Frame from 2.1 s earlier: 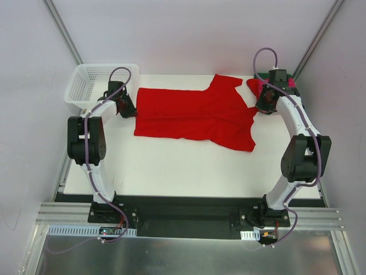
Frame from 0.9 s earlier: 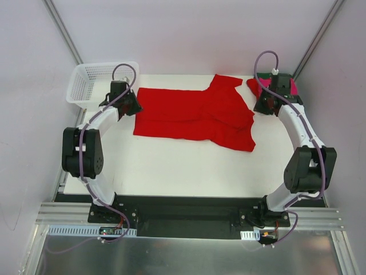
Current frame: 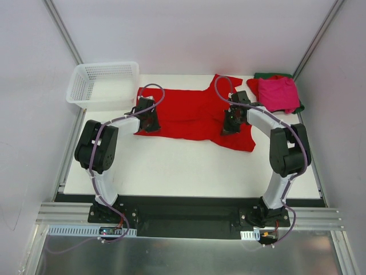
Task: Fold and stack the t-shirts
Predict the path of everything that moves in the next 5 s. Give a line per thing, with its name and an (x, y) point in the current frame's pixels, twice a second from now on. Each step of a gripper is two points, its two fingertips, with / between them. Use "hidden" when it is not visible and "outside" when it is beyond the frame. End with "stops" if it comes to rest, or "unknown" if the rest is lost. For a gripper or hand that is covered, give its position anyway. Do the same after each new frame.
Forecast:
red t-shirt: (198, 114) (198, 114) (198, 114) (198, 114) (198, 114) (198, 116) (198, 124) (196, 130) (194, 135) stops
robot's left gripper: (159, 129)/(159, 129) (159, 128)/(160, 128) (162, 125)/(162, 125) (161, 125)/(161, 125) (161, 126)/(161, 126) (161, 129)/(161, 129) (161, 138)/(161, 138) (156, 154)/(157, 154) stops
robot's right gripper: (221, 135)/(221, 135) (218, 139)/(218, 139) (218, 138)/(218, 138) (219, 131)/(219, 131) (217, 131)/(217, 131) (214, 139)/(214, 139) (215, 148)/(215, 148) (216, 152)/(216, 152) (219, 148)/(219, 148) (213, 149)/(213, 149) (211, 153)/(211, 153)

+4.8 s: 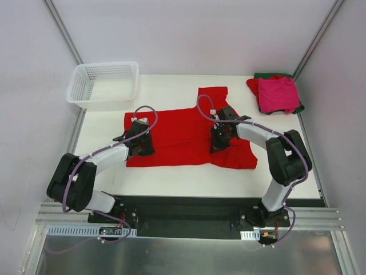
robot's left gripper: (154, 152)/(154, 152) (154, 149)/(154, 149) (154, 147)/(155, 147) (153, 143)/(154, 143) (152, 138)/(153, 138) (152, 133)/(152, 133) (154, 127)/(154, 127) (142, 142)/(143, 142) (132, 141)/(135, 141) (129, 144)/(134, 143) (131, 154)/(134, 154)

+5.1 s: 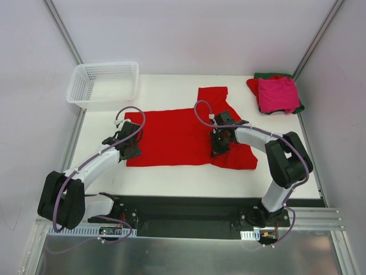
robot's left gripper: (133, 154)/(136, 153) (154, 145)/(156, 145) (159, 146)/(161, 146) stops
robot's right gripper: (212, 156)/(212, 156) (226, 133)/(228, 133) (234, 145)/(239, 145) (234, 147)/(239, 147) (235, 146)/(240, 147) (235, 144)/(240, 144) (234, 144)/(239, 145) (234, 144)/(238, 144) (236, 144)/(236, 144) (236, 138)/(236, 138) (236, 135)/(236, 135)

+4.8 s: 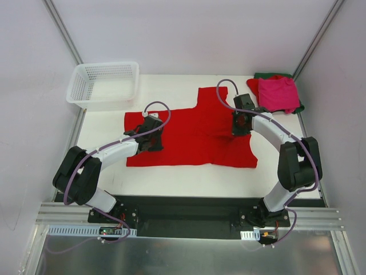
robot's right gripper: (236, 135)/(236, 135) (235, 137)/(235, 137) (235, 137)/(236, 137) (234, 137)/(236, 137) (235, 137)/(235, 137) (235, 133)/(235, 133) (230, 122)/(230, 122) (222, 119)/(222, 119) (226, 127)/(230, 128) (234, 148)/(239, 149) (231, 161)/(236, 162)

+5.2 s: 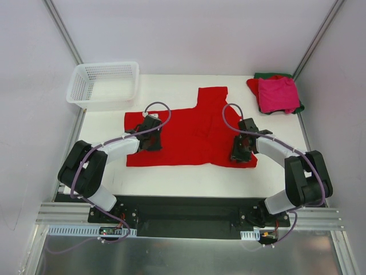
red t-shirt: (194, 134) (193, 135) (188, 139) (185, 142) (185, 142) (185, 142) (185, 142) (185, 142) (189, 140) (194, 138) (199, 137)
robot's left gripper: (158, 147)/(159, 147) (156, 152)/(158, 152) (148, 161)/(150, 161) (146, 159)/(148, 158) (150, 151)/(152, 150) (151, 152)/(152, 151) (148, 153)/(153, 152) (143, 151)/(155, 149) stops
robot's right gripper: (231, 160)/(236, 161) (232, 160)/(237, 161) (239, 160)/(244, 161) (243, 157)/(249, 157) (235, 143)/(241, 143) (217, 143)/(223, 143) (199, 123)/(203, 123) (202, 125)/(206, 126) (208, 126)/(212, 126) (215, 125)/(220, 125) (223, 126)/(228, 126)

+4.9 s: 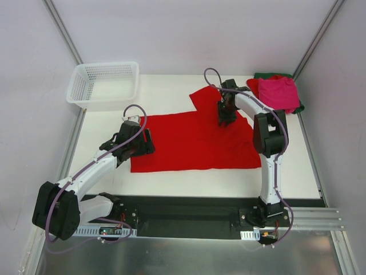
red t-shirt: (198, 136) (201, 138) (203, 139) (203, 139) (203, 141) (203, 143) stops
robot's left gripper: (141, 150)/(154, 148) (141, 151)/(154, 148) (141, 145)/(154, 144) (140, 143)/(153, 141) (140, 143)/(153, 141) (140, 142)/(153, 140) (135, 113)/(146, 111) (137, 112)/(147, 111) (137, 110)/(146, 108) (141, 111)/(149, 108) (137, 116)/(146, 113)
robot's right gripper: (221, 125)/(226, 125) (228, 130)/(233, 130) (225, 118)/(230, 118) (220, 129)/(225, 129) (220, 133)/(225, 134) (223, 136)/(228, 136) (224, 109)/(229, 109) (226, 112)/(232, 113) stops

